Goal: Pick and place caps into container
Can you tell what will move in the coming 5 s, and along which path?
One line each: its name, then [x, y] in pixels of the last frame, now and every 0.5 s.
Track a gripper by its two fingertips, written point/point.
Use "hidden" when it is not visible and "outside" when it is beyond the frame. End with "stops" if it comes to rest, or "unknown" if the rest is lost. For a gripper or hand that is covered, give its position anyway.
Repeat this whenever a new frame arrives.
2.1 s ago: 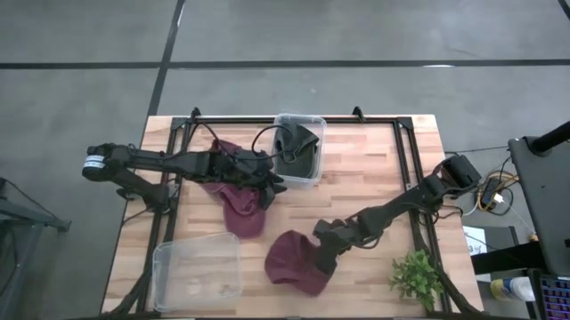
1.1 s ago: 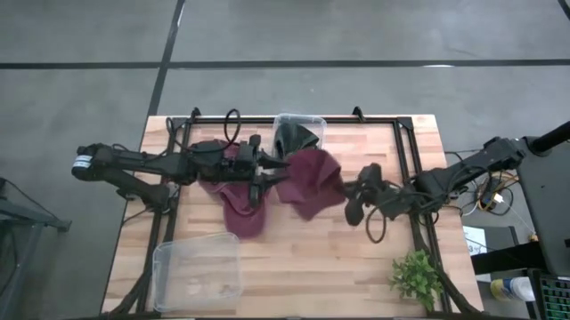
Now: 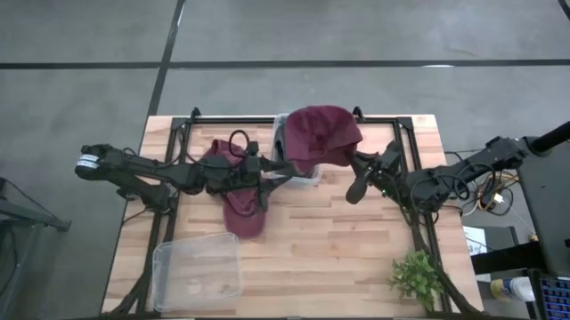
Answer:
maroon cap: [322, 139] [309, 140] [307, 140] [303, 142] [299, 144] [286, 158] [261, 177] [239, 203] [214, 239] [195, 250] [195, 260]
robot's left gripper: [288, 165]/[291, 175] [286, 158]/[289, 168] [285, 156]/[289, 166] [286, 158]/[289, 165] [283, 160]/[283, 161] [270, 167]/[270, 168] [248, 188]/[248, 188] [215, 201]/[215, 201] [191, 232]/[191, 232] [177, 237]/[177, 237] [179, 247]/[179, 247]
robot's right gripper: [346, 151]/[346, 151] [336, 153]/[336, 153] [334, 154]/[334, 154] [330, 158]/[330, 157] [328, 161]/[329, 160] [325, 172]/[332, 161] [325, 180]/[332, 166] [325, 181]/[331, 168] [324, 178]/[332, 165] [324, 167]/[332, 155] [323, 166]/[332, 154]

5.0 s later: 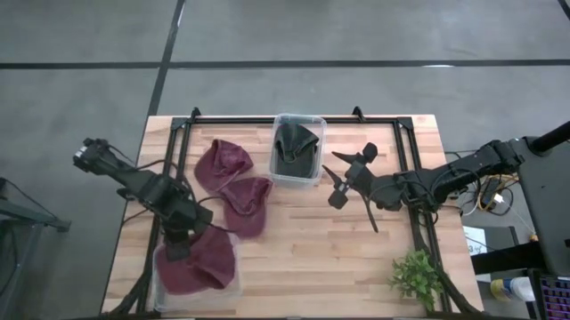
maroon cap: [195, 260] [200, 271] [201, 272] [207, 269] stops
robot's left gripper: [179, 247]/[179, 247] [184, 256]/[184, 257] [187, 257]/[187, 258] [186, 253]/[190, 261] [184, 251]/[188, 261] [199, 241]/[200, 252] [215, 213]/[219, 222] [218, 185]/[226, 192] [215, 198]/[223, 202] [219, 206]/[228, 210] [219, 210]/[228, 213]
robot's right gripper: [323, 166]/[332, 154] [323, 166]/[332, 154] [324, 166]/[332, 154] [324, 166]/[332, 154] [317, 181]/[323, 167] [314, 203]/[316, 190] [308, 214]/[310, 201] stops

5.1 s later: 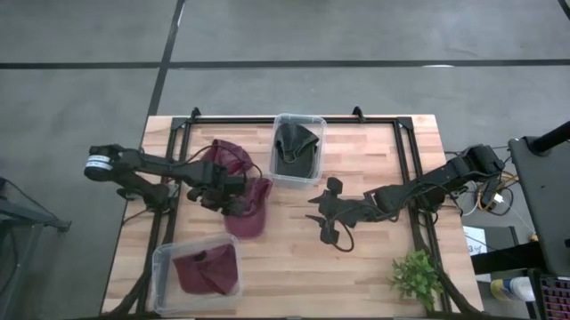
maroon cap: [245, 206] [246, 206] [247, 209] [243, 203] [235, 193] [242, 179] [231, 219] [219, 259] [206, 264] [200, 269] [205, 272]
robot's left gripper: [218, 210]/[227, 214] [224, 210]/[231, 213] [229, 211]/[229, 211] [227, 198]/[227, 198] [214, 184]/[215, 184] [219, 170]/[219, 170] [211, 210]/[211, 210] [197, 241]/[197, 242] [184, 252]/[185, 252] [187, 255]/[187, 256] [189, 255]/[189, 256]

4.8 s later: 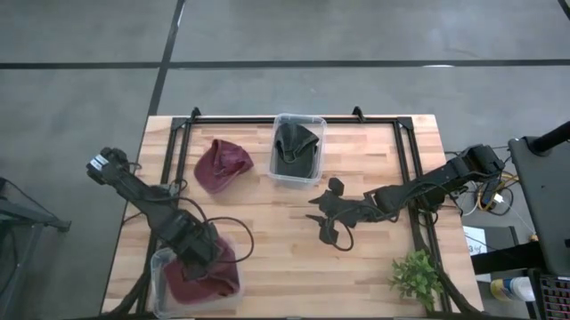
robot's left gripper: [188, 254]/[188, 255] [191, 259]/[193, 262] [178, 268]/[184, 276] [194, 250]/[200, 259] [210, 201]/[216, 210] [213, 168]/[220, 175] [205, 143]/[213, 149] [205, 136]/[213, 141] [197, 152]/[204, 157] stops

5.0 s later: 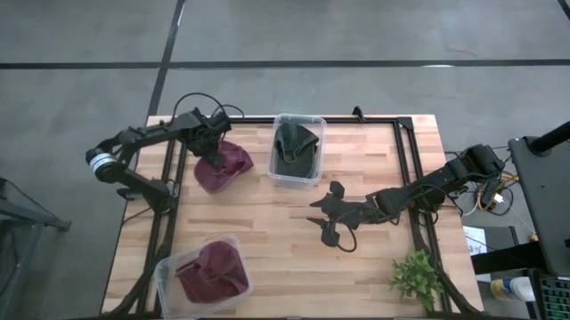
maroon cap: [222, 165] [222, 165] [223, 165] [224, 158] [225, 151] [226, 143] [223, 192] [216, 228] [208, 256] [207, 273] [211, 278]
robot's left gripper: [200, 152]/[207, 158] [198, 153]/[205, 159] [204, 159]/[207, 161] [203, 153]/[204, 153] [192, 146]/[192, 147] [203, 138]/[204, 138] [206, 177]/[206, 177] [196, 220]/[196, 221] [185, 242]/[186, 242] [192, 250]/[193, 251] [199, 263]/[200, 264]

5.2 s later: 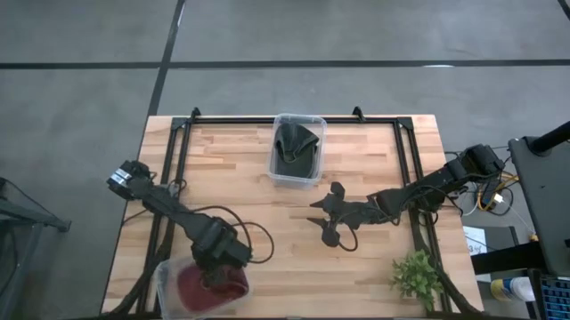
robot's left gripper: [201, 263]/[201, 264] [197, 257]/[200, 263] [192, 257]/[195, 264] [217, 238]/[219, 246] [248, 219]/[248, 227] [236, 200]/[236, 208] [227, 200]/[226, 208] [220, 196]/[219, 203] [224, 200]/[223, 207] [227, 198]/[226, 202] [227, 196]/[226, 199]
robot's right gripper: [308, 219]/[310, 207] [308, 219]/[310, 207] [308, 219]/[310, 207] [307, 218]/[310, 207] [305, 217]/[307, 207] [306, 209]/[306, 209] [321, 190]/[321, 190] [342, 188]/[342, 188] [350, 198]/[350, 198] [350, 197]/[350, 197] [354, 193]/[354, 193]

